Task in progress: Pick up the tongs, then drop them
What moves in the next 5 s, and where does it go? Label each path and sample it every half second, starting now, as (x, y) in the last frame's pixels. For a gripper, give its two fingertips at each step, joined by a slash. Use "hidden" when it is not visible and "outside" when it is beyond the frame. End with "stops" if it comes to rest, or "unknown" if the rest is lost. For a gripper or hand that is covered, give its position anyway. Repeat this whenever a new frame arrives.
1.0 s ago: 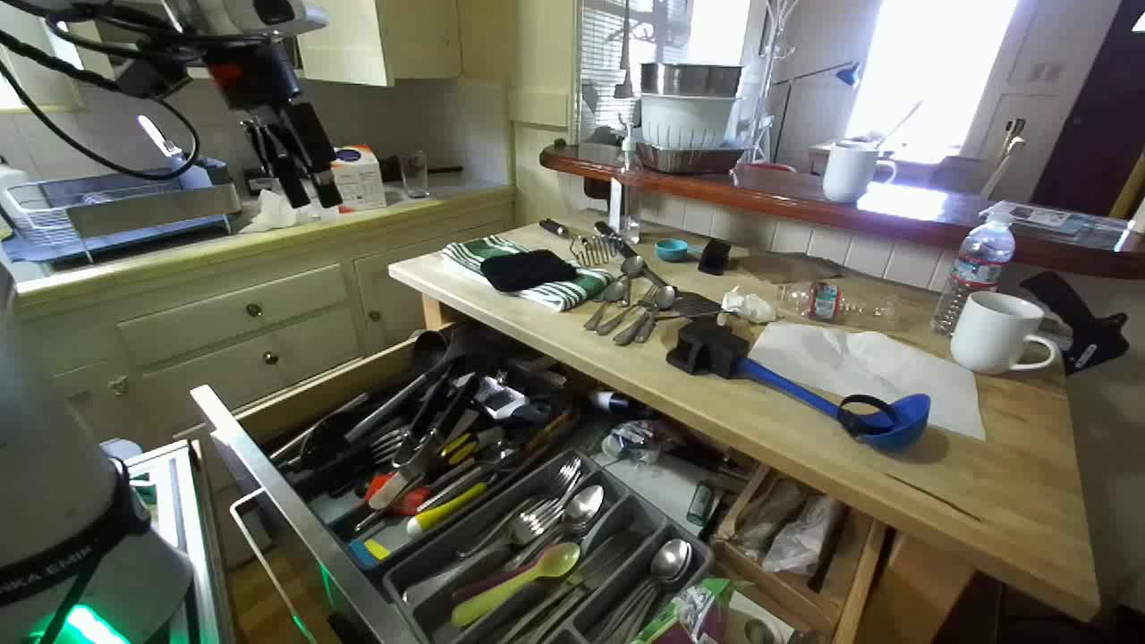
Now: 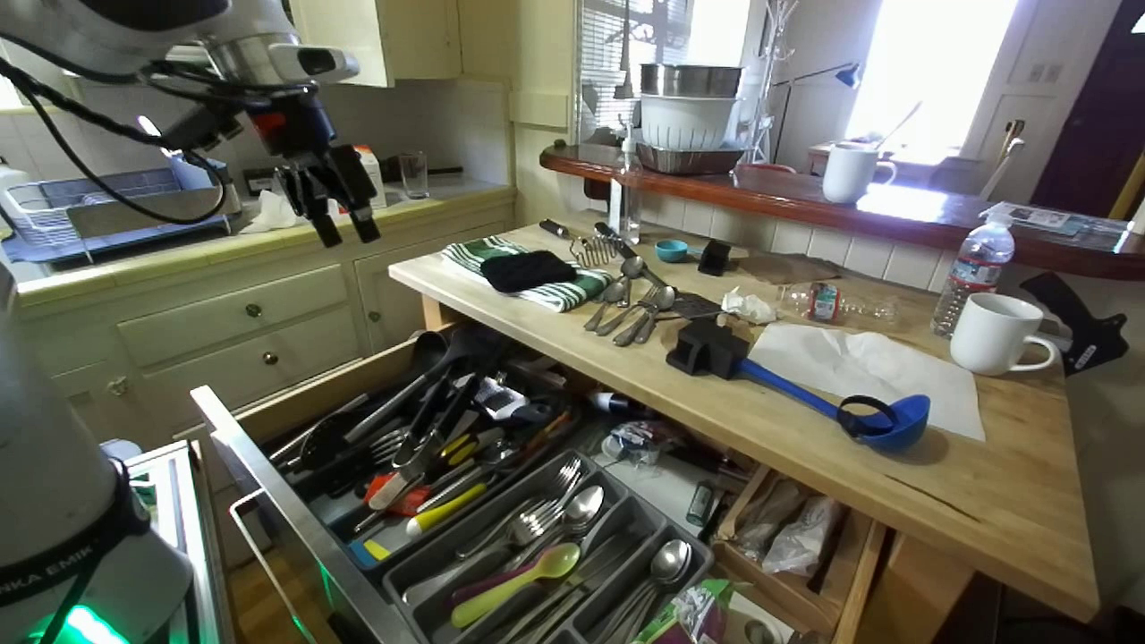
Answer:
black-tipped metal tongs: (435, 419) (435, 419) (435, 419) (435, 419) (435, 419) (435, 419) (437, 419) (423, 411) (402, 401) (386, 393) (380, 392)
gripper: (375, 241)/(339, 246) (460, 277)/(419, 282) (463, 371)/(421, 363) (463, 384)/(421, 374) (471, 394)/(430, 386) (476, 407)/(445, 403) (469, 414)/(457, 413) (453, 412)/(444, 410) (423, 407)/(416, 405) (403, 402)/(397, 401) (395, 407)/(389, 405)

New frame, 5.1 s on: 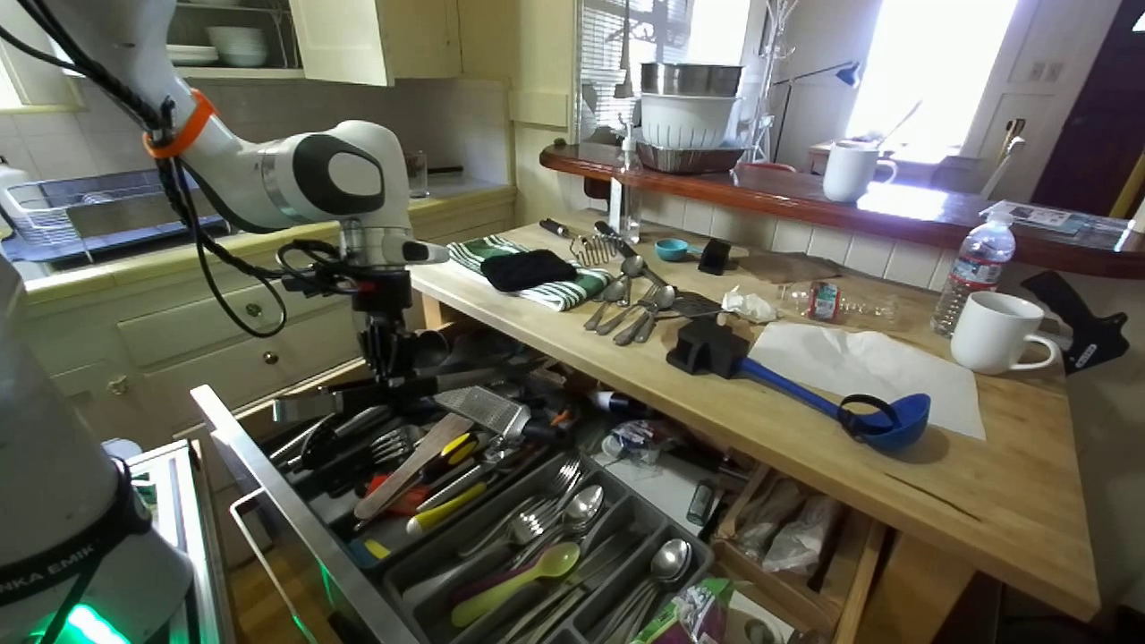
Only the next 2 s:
black-tipped metal tongs: (379, 392) (393, 390) (404, 389) stops
gripper: (398, 403)/(392, 401) (415, 383)/(409, 381) (412, 394)/(406, 390) (421, 394)/(402, 386) (397, 344)/(358, 328)

